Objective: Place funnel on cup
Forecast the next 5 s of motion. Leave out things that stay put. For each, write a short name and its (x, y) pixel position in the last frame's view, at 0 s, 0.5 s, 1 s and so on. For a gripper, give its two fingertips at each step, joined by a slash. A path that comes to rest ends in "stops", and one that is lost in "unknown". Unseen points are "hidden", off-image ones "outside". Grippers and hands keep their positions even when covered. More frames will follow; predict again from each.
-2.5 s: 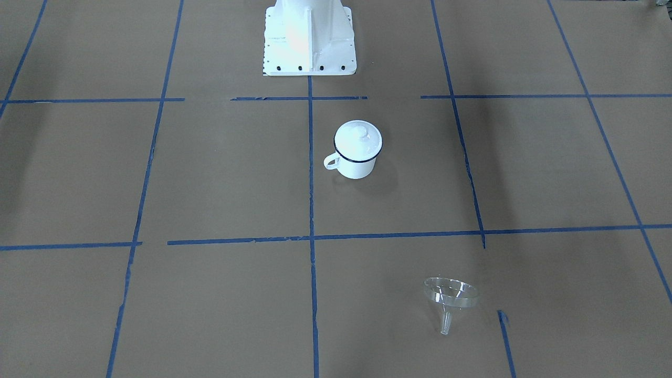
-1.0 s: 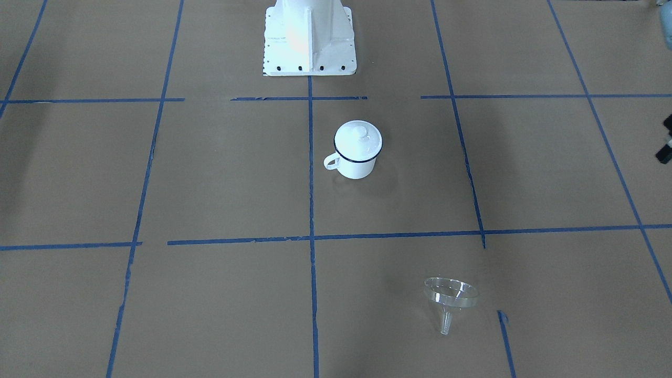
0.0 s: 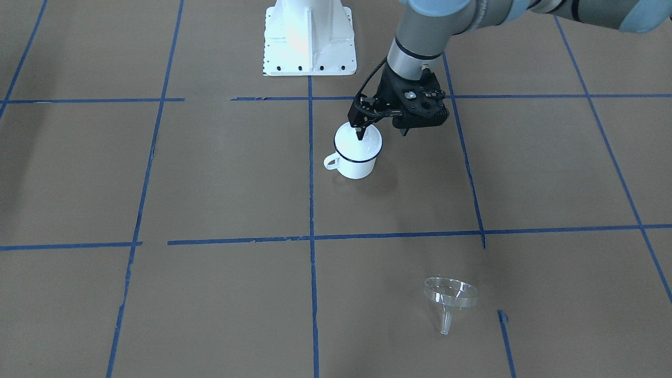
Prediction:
white round lid: (358, 140) (358, 140) (358, 140) (358, 140) (358, 140) (358, 140) (358, 140) (368, 136) (387, 128) (405, 126) (416, 148)
robot's left gripper: (401, 136)/(361, 139) (385, 134)/(348, 142) (378, 137)/(347, 143) (374, 136)/(347, 141) (371, 133)/(345, 137) (370, 132)/(346, 136) (371, 131)/(347, 135) (367, 132)/(353, 134) (376, 123)/(362, 125) (421, 113)/(406, 114) (431, 143)/(417, 144)

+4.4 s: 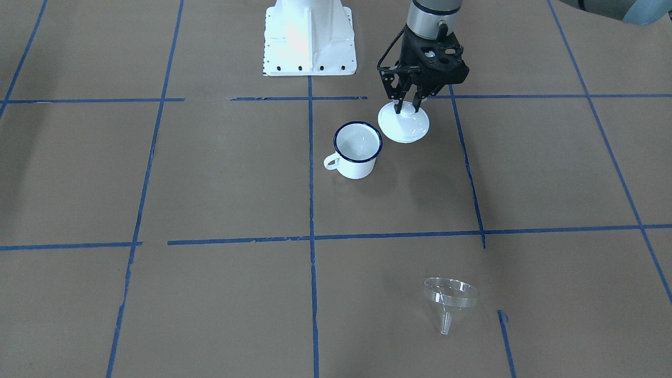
white round lid: (403, 122) (414, 144) (422, 162) stops
robot's left gripper: (413, 112)/(398, 113) (431, 137)/(417, 138) (433, 156)/(420, 156) (435, 158)/(422, 158) (441, 157)/(416, 157) (447, 155)/(411, 157) (438, 175)/(418, 186) (435, 235)/(434, 256) (455, 276)/(460, 299) (457, 289)/(463, 311) (456, 296)/(461, 312)

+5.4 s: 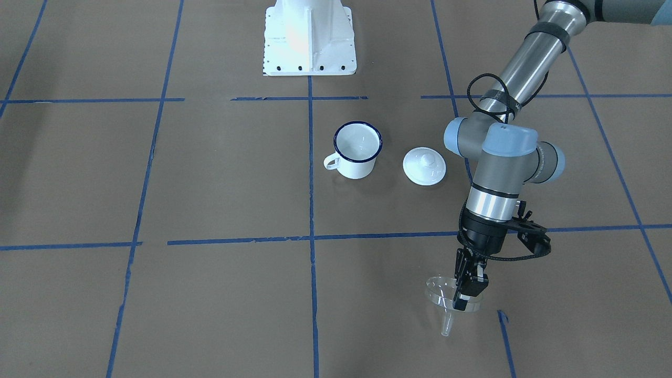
clear plastic funnel: (452, 298) (428, 245) (404, 192) (391, 143) (383, 108) (376, 126) (370, 137) (364, 133) (362, 135) (361, 139) (360, 142)
robot's left gripper: (458, 307)/(459, 308) (444, 294)/(445, 295) (405, 212)/(404, 213) (370, 132)/(369, 133) (360, 116)/(359, 117) (354, 132)/(353, 132) (348, 144)/(347, 145) (341, 138)/(340, 139) (339, 145)/(338, 146) (341, 147)/(339, 148) (351, 143)/(333, 151)

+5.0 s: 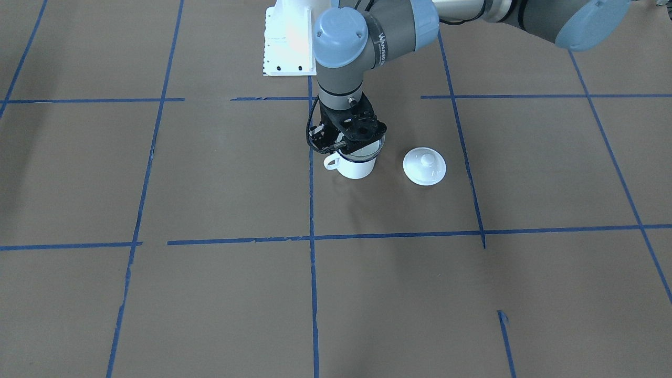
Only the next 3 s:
robot's left gripper: (351, 143)/(333, 151) (420, 134)/(379, 139) (619, 154)/(567, 149) outside outside stops

